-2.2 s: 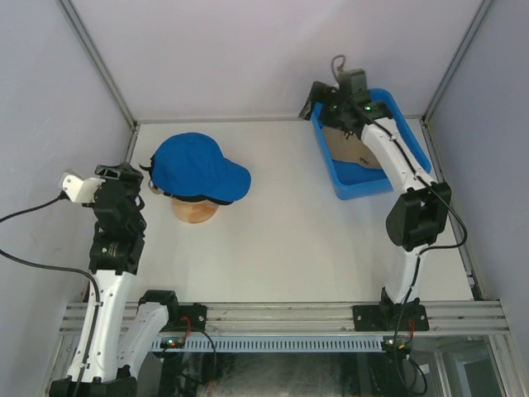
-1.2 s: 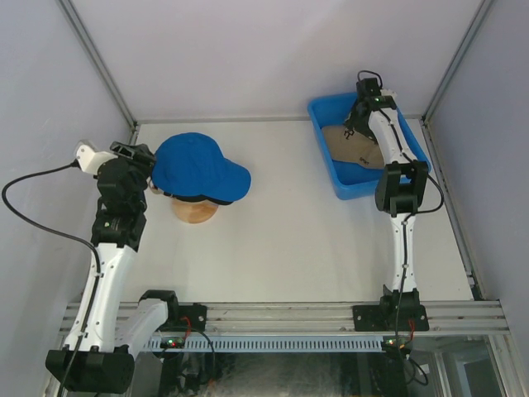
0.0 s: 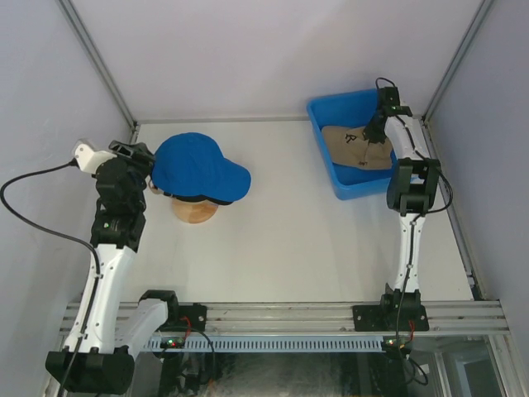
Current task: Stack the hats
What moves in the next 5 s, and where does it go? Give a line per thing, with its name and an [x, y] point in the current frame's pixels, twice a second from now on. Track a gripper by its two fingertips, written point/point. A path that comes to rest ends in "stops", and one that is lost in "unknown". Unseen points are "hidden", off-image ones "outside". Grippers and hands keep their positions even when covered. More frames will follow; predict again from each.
tan baseball cap: [359, 147] [357, 107] [297, 119] [245, 149] [222, 154] [212, 150] [200, 134] [167, 112] [152, 97] [149, 90] [145, 94]
robot's left gripper: [131, 158]/[141, 144] [129, 142]/[140, 129] [185, 128]/[190, 120] [206, 136]/[204, 132] [211, 139]/[205, 139] [210, 136]/[210, 136] [188, 121]/[188, 121] [166, 107]/[166, 107] [159, 95]/[159, 95] [162, 90]/[162, 90] [156, 92]/[156, 92]
robot's right gripper: [366, 141]/[367, 141] [372, 94]/[373, 94] [322, 89]/[323, 89] [259, 134]/[259, 133] [237, 132]/[237, 131] [229, 130]/[229, 129] [246, 129]/[267, 116] [288, 85]/[289, 88] [232, 123]/[230, 139] [211, 128]/[210, 146] [200, 133]/[200, 134]

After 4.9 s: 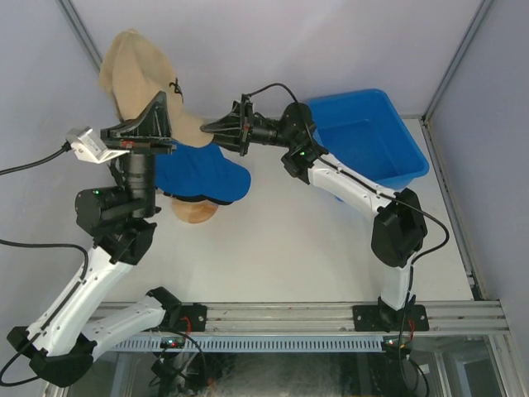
tan baseball cap: [146, 90] [139, 123] [163, 106] [159, 127] [165, 136] [172, 145] [182, 153] [191, 150] [193, 155] [187, 161] [187, 161]
robot's left gripper: [160, 92]/[160, 92] [147, 131]/[151, 130] [117, 158]/[125, 153] [105, 178]/[113, 168] [100, 178]/[109, 165] [94, 166]/[103, 152] [102, 166]/[112, 152] [105, 168]/[115, 154] [113, 172]/[124, 158] [111, 183]/[116, 165] [134, 176]/[135, 161]
robot's right gripper: [199, 134]/[199, 138] [200, 131]/[200, 132] [207, 115]/[207, 116] [204, 128]/[204, 129] [210, 140]/[210, 141] [216, 138]/[216, 139] [228, 150]/[228, 151] [236, 149]/[236, 149] [236, 163]/[236, 164] [231, 170]/[231, 170] [231, 169]/[231, 170]

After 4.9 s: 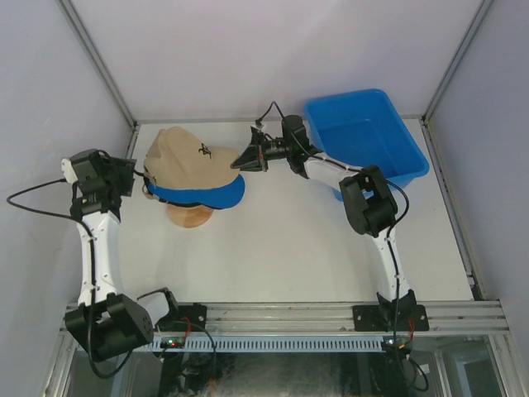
robot's left gripper: [132, 177]/[133, 161] [142, 167]/[142, 160] [146, 170]/[146, 167] [146, 169]/[146, 168] [144, 160]/[144, 153] [148, 160]/[148, 152] [150, 158]/[150, 158] [143, 154]/[143, 154] [138, 150]/[138, 150] [142, 167]/[142, 167] [142, 175]/[142, 175]
robot's right gripper: [231, 170]/[231, 170] [230, 168]/[230, 168] [230, 167]/[230, 167] [231, 166]/[231, 167] [231, 165]/[231, 166] [231, 164]/[231, 165] [231, 164]/[231, 165] [232, 160]/[232, 161] [229, 154]/[229, 154] [231, 161]/[231, 162] [233, 163]/[233, 164]

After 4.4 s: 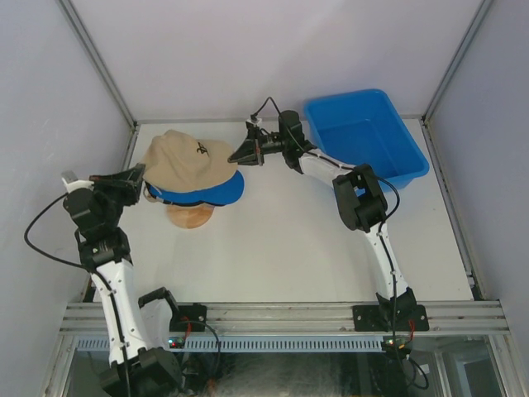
robot's left gripper: [142, 165]/[142, 165] [142, 174]/[142, 174] [142, 174]/[142, 174] [140, 177]/[140, 173] [141, 186]/[141, 179] [139, 186]/[139, 175] [139, 176]/[141, 164] [145, 181]/[148, 171] [144, 179]/[144, 179] [144, 181]/[144, 181] [144, 184]/[144, 184]
robot's right gripper: [231, 161]/[231, 162] [232, 163]/[232, 163] [232, 163]/[232, 163] [232, 167]/[232, 168] [232, 168]/[232, 169] [232, 168]/[232, 169] [232, 168]/[232, 168] [232, 168]/[232, 168] [232, 169]/[233, 169] [233, 176]/[233, 176] [232, 182]/[232, 182]

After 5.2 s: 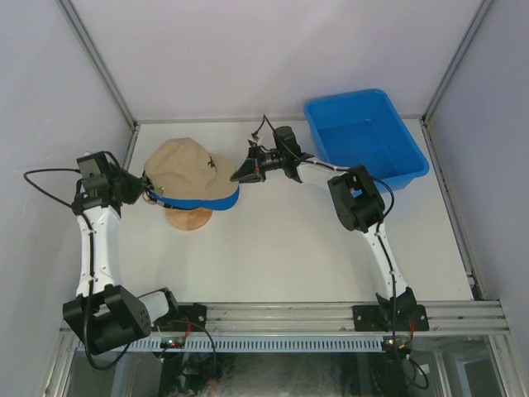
robot's left gripper: [145, 185]/[145, 185] [146, 185]/[146, 185] [142, 190]/[142, 190] [147, 191]/[147, 191] [147, 190]/[147, 190] [147, 189]/[148, 187] [147, 195]/[151, 187] [143, 196]/[146, 185] [139, 196]/[143, 182] [135, 197]/[139, 183] [132, 203]/[136, 188]
robot's right gripper: [232, 184]/[232, 184] [232, 185]/[232, 186] [231, 190]/[231, 190] [230, 193]/[230, 194] [229, 196]/[229, 196] [232, 188]/[233, 190] [238, 187]/[241, 190] [243, 190]/[246, 193] [244, 191]/[248, 193] [247, 190]/[250, 193] [248, 190]/[252, 192]

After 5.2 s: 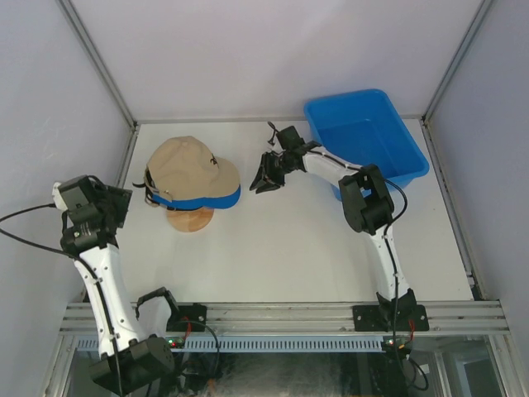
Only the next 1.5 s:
robot's left gripper: [125, 208]/[129, 192] [94, 196]/[98, 180] [113, 135]/[135, 120] [187, 147]/[214, 150]
robot's right gripper: [252, 189]/[257, 191] [279, 156]/[286, 157] [318, 149]/[326, 150] [351, 146]/[360, 148]

